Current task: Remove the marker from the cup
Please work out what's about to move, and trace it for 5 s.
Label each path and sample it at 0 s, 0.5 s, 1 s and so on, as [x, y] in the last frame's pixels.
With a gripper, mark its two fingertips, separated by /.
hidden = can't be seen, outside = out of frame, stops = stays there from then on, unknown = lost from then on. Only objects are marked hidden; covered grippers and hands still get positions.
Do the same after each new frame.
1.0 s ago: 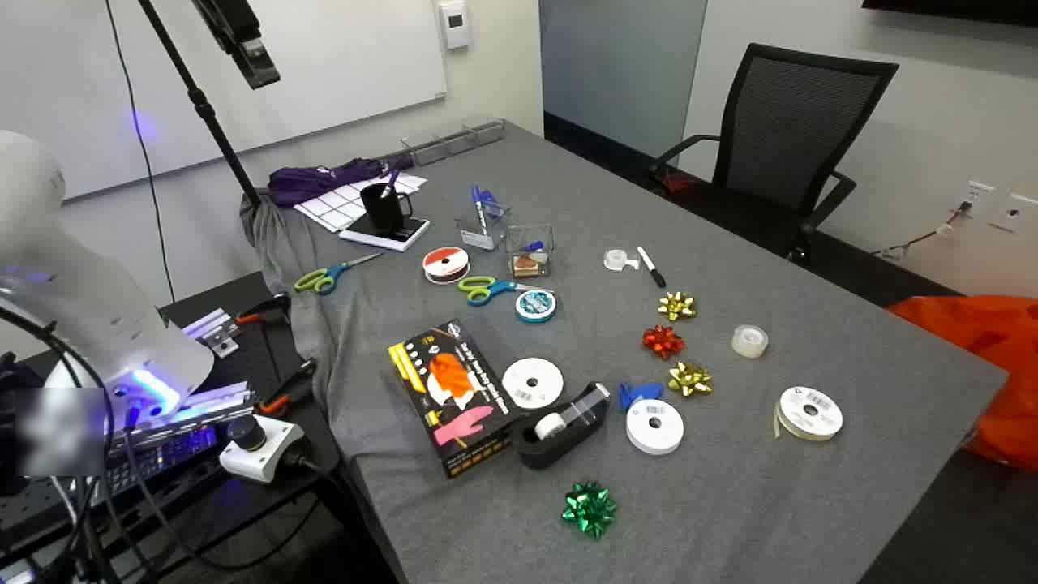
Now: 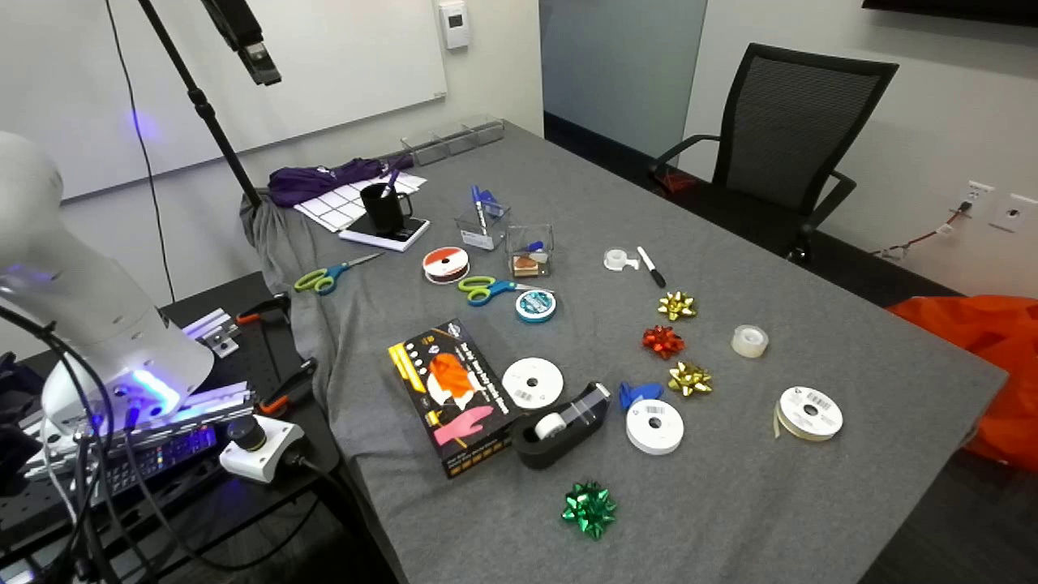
gripper: [274, 77]/[264, 78] [298, 92]/[288, 81] [343, 116]/[336, 97] [346, 133]/[345, 114] [347, 135]/[350, 115] [362, 147]/[368, 127] [369, 167]/[376, 149] [387, 172]/[391, 158] [399, 186]/[401, 174] [402, 192]/[404, 184] [405, 188]/[406, 186]

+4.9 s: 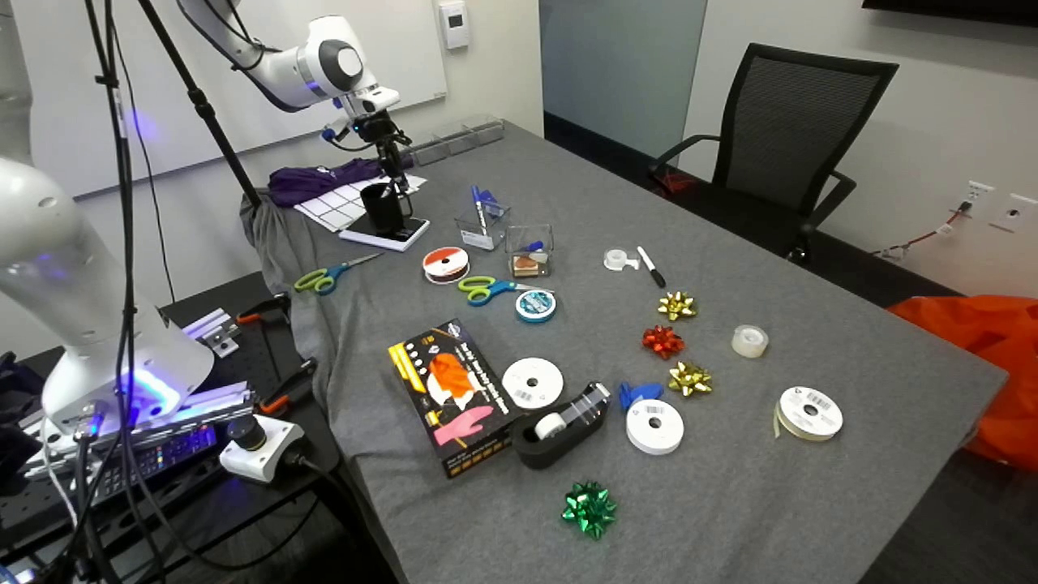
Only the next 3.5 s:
marker with purple cap: [384, 193] [384, 185] [379, 165] [397, 140] [415, 139] [438, 169] [454, 194] [459, 208]
gripper: [405, 189]/[406, 186] [405, 181]/[405, 179] [401, 155]/[401, 153] [410, 122]/[411, 119] [435, 137]/[437, 134] [454, 168]/[457, 165] [463, 186]/[471, 177] [462, 181]/[476, 167]

